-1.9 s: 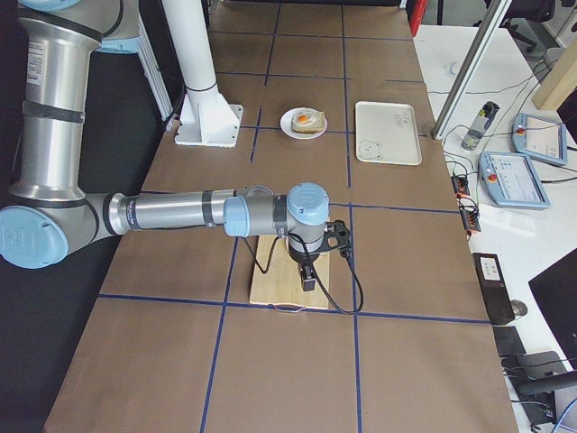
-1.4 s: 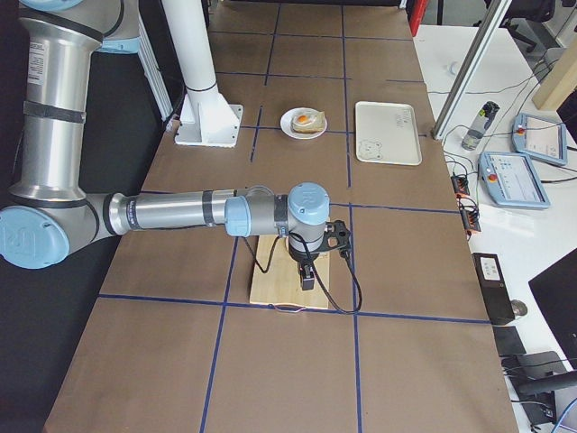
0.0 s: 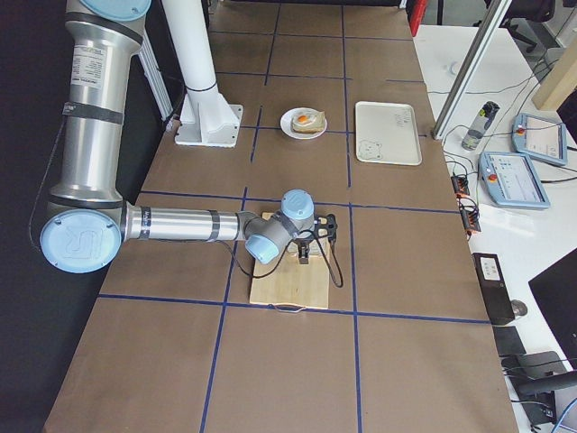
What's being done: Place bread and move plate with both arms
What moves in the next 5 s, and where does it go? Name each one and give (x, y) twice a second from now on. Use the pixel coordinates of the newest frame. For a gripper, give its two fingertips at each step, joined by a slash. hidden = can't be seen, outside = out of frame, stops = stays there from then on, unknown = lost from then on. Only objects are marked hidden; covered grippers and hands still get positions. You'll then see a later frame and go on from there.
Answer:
plain bread slice: (305, 245) (305, 245) (305, 245) (305, 245) (305, 245) (305, 242) (305, 236) (308, 223) (314, 194) (316, 156) (316, 115)
robot's right gripper: (306, 238)/(306, 260) (302, 241)/(302, 259) (299, 244)/(299, 260) (298, 250)/(298, 255) (298, 249)/(298, 253) (298, 249)/(298, 251) (297, 247)/(297, 248) (297, 231)/(297, 232) (303, 203)/(303, 204) (318, 155)/(317, 156) (315, 117)/(315, 117)

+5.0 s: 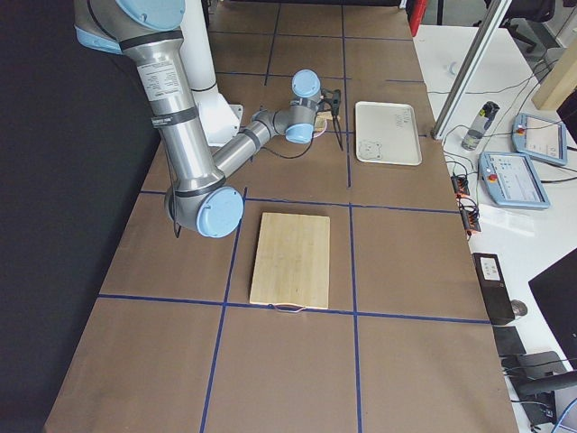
robot's left gripper: outside outside outside outside outside outside outside/(320, 1) (322, 24)/(320, 28) (315, 54)/(314, 56) (304, 85)/(304, 85) (304, 104)/(306, 100)
robot's right gripper: (315, 117)/(315, 118) (304, 106)/(304, 107) (301, 113)/(301, 113) (301, 118)/(300, 124) (314, 123)/(310, 141) (321, 157)/(322, 177) (305, 214)/(313, 237) (284, 264)/(293, 294) (278, 271)/(285, 302) stops

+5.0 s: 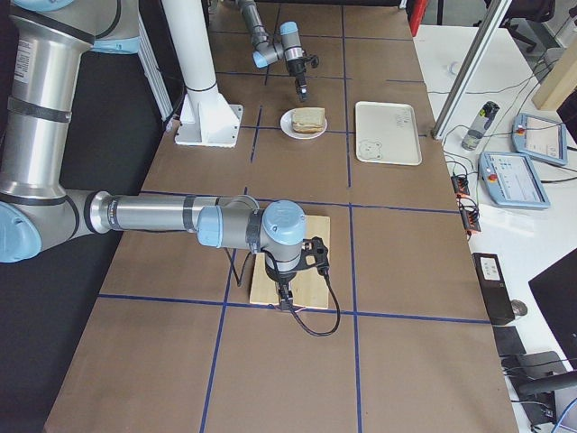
plain bread slice: (308, 116) (308, 116) (308, 116) (309, 117) (310, 118) (313, 117) (333, 112) (358, 106) (373, 114) (388, 122) (394, 126)
round white plate: (303, 124) (303, 124) (303, 124) (304, 124) (306, 125) (308, 125) (328, 119) (353, 112) (368, 118) (382, 125) (388, 128)
bread slice with fried egg: (307, 122) (307, 122) (307, 122) (309, 123) (310, 124) (312, 123) (332, 118) (357, 111) (371, 118) (386, 125) (392, 129)
robot's left gripper: (304, 104)/(306, 100) (306, 110)/(307, 107) (307, 113)/(308, 112) (307, 115)/(308, 114) (306, 115)/(306, 115) (306, 112)/(306, 112) (317, 103)/(317, 102) (346, 102)/(347, 101) (375, 110)/(376, 109) (378, 114)/(380, 113) (375, 106)/(385, 101)

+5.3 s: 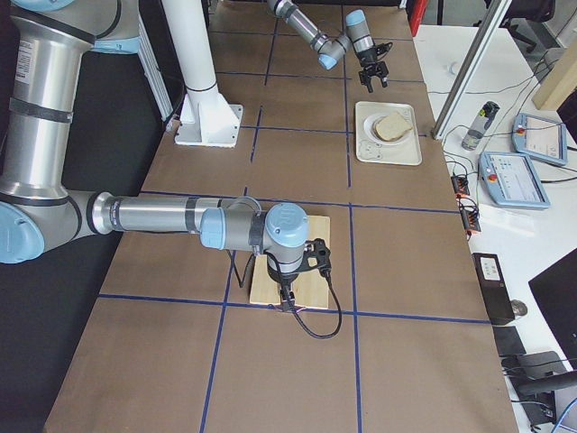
robot's left gripper: (372, 94)/(385, 89) (358, 70)/(365, 72) (345, 39)/(343, 48) (336, 7)/(329, 16) outside outside stops

